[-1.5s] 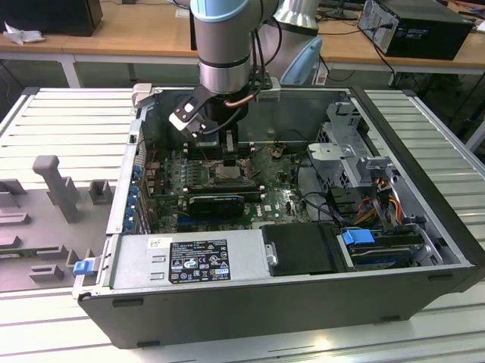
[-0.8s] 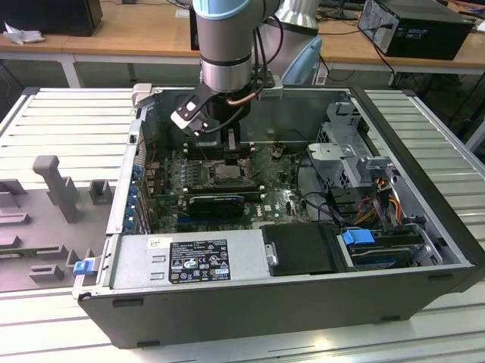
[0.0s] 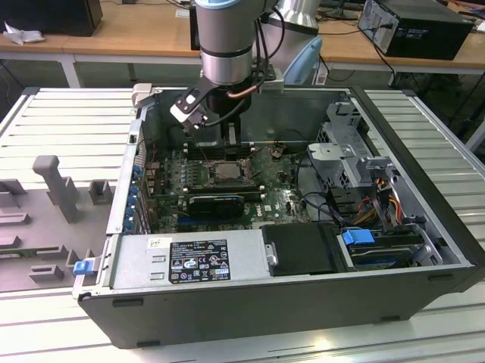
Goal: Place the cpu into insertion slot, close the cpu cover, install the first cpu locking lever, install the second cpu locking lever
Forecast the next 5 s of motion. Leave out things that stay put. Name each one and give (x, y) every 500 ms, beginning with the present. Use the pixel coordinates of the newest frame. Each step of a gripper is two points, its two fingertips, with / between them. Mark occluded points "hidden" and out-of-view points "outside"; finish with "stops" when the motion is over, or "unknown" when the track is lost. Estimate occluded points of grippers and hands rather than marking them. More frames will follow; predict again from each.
gripper: (232, 160)/(232, 160) (232, 156)/(232, 156) (241, 156)/(241, 156) (245, 156)/(245, 156) (252, 154)/(252, 154) (267, 153)/(267, 153) (277, 154)/(277, 153) (281, 157)/(281, 157) (277, 158)/(277, 158) (275, 158)/(275, 158) (270, 158)/(270, 158)

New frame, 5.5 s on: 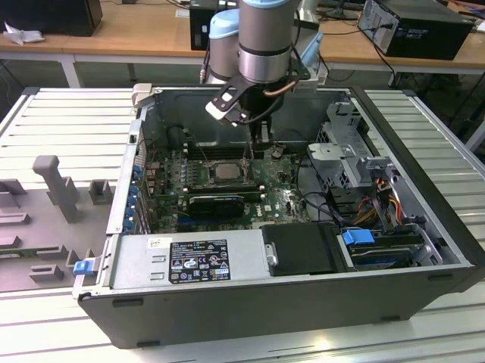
metal CPU socket cover: (247, 157) (230, 170) stops
gripper: (256, 159)/(256, 159) (246, 161)/(246, 160) (239, 166)/(239, 166) (233, 168)/(233, 168) (230, 168)/(230, 168) (230, 168)/(230, 167) (230, 164)/(230, 164) (230, 161)/(230, 160) (230, 157)/(230, 157) stops

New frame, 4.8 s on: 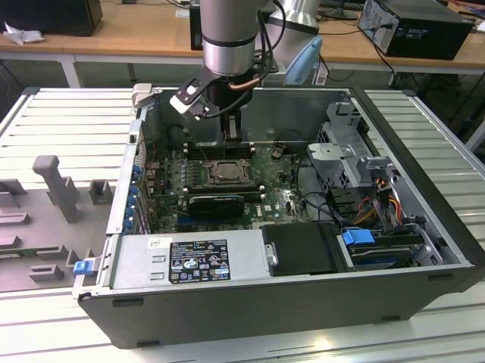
gripper: (230, 155)/(230, 155) (230, 154)/(230, 154) (231, 152)/(231, 152) (231, 151)/(231, 151) (231, 149)/(231, 149) (231, 148)/(231, 148) (231, 147)/(231, 147) (231, 146)/(231, 146) (231, 146)/(231, 146) (231, 145)/(231, 145) (231, 142)/(231, 141)

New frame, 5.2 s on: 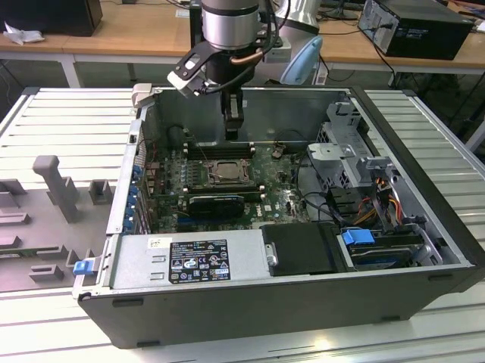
gripper: (231, 140)/(231, 139) (232, 136)/(232, 136) (231, 136)/(231, 136) (230, 137)/(230, 137) (229, 137)/(229, 137) (224, 137)/(224, 137) (220, 137)/(220, 137) stops

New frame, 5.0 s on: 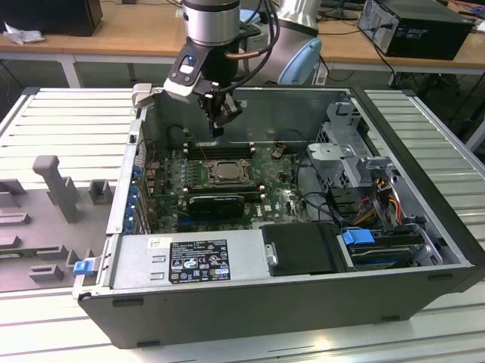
gripper: (217, 137)/(216, 137) (216, 137)/(216, 136) (216, 136)/(216, 136) (215, 137)/(215, 136) (215, 141)/(214, 141) (214, 145)/(214, 145) (213, 148)/(213, 148) (208, 149)/(208, 149) (205, 150)/(205, 150) (201, 152)/(201, 152) (196, 154)/(195, 153)

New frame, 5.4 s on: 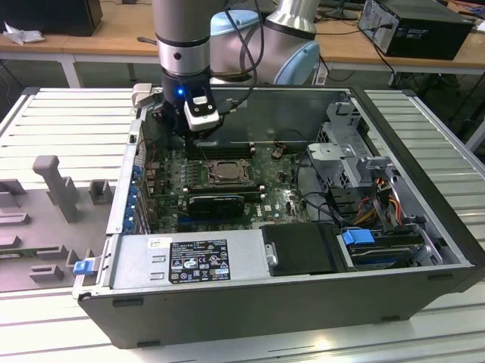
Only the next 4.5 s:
first metal CPU locking lever: (201, 149) (203, 149) (205, 148) (215, 152) (224, 154) stops
gripper: (191, 153)/(191, 153) (189, 147)/(189, 147) (201, 146)/(201, 146) (215, 147)/(215, 147) (220, 148)/(220, 148) (223, 150)/(222, 150) (226, 149)/(225, 149) (228, 149)/(228, 149) (229, 150)/(229, 150) (230, 152)/(230, 152)

